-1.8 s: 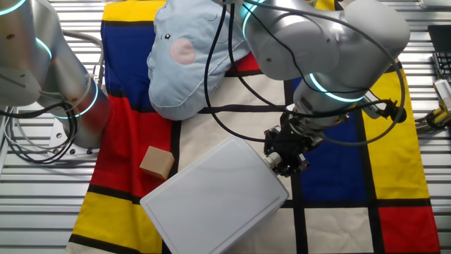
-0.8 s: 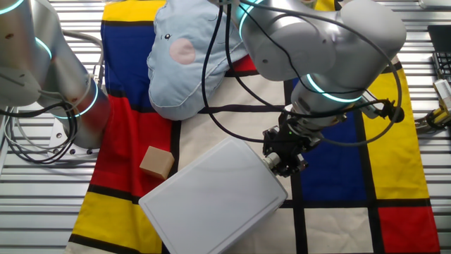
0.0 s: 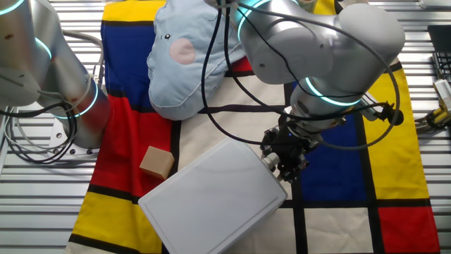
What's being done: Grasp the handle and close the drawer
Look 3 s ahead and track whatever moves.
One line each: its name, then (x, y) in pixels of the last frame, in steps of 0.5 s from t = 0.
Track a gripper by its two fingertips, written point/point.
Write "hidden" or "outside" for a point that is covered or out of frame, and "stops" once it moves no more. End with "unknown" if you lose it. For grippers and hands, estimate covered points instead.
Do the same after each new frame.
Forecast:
gripper: (267, 162)/(277, 177) (282, 152)/(296, 171) (296, 143)/(309, 159) (317, 134)/(322, 140) (335, 120)/(340, 126) stops

